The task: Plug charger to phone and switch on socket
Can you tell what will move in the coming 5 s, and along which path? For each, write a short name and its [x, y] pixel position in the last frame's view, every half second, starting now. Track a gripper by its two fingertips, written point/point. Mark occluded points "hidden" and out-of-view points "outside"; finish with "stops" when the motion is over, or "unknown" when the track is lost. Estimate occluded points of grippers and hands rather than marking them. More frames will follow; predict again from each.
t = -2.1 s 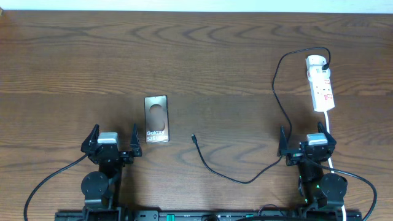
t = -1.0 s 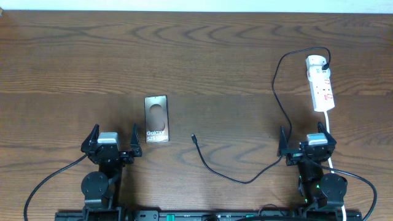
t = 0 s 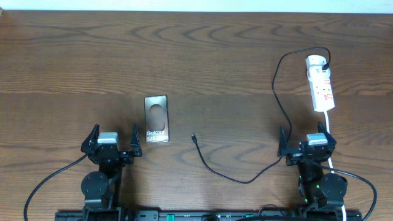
robot's left gripper: [100, 125]/[134, 126] [100, 125]/[134, 126] [100, 125]/[134, 126] [100, 125]/[134, 126] [100, 125]/[134, 126] [100, 125]/[134, 126] [100, 125]/[134, 126] [100, 125]/[134, 126] [100, 125]/[133, 126] [97, 119]/[131, 119] [91, 102]/[127, 103]

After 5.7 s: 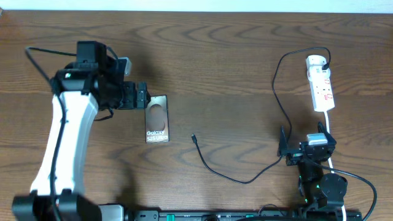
robot's left gripper: [119, 100]/[148, 99] [131, 107]/[159, 105] [136, 107]/[163, 106] [140, 114]/[167, 113] [141, 116]/[168, 113] [144, 118]/[171, 115] [142, 118]/[169, 115] [145, 120]/[171, 116] stops

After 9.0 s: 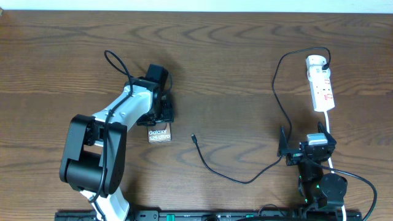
Galaxy smartphone: [158, 118] [158, 116] [158, 114] [158, 111] [165, 109] [171, 108] [179, 106] [186, 101] [191, 96] [186, 95] [179, 95]
robot's left gripper: [149, 121]/[168, 119] [149, 120]/[168, 119] [149, 119]/[168, 118] [150, 111]/[169, 103] [162, 119]/[177, 106] [163, 119]/[177, 104] [178, 115]/[189, 97] [189, 110]/[196, 89] [194, 103]/[199, 81] [184, 100]/[189, 80] [173, 100]/[178, 81]
robot's right gripper: [281, 128]/[316, 123] [281, 128]/[316, 123] [281, 128]/[316, 123] [281, 128]/[316, 123] [282, 128]/[316, 123] [280, 128]/[315, 123] [276, 129]/[309, 123] [274, 129]/[303, 128] [265, 105]/[291, 104] [251, 82]/[267, 80] [209, 88]/[221, 89]

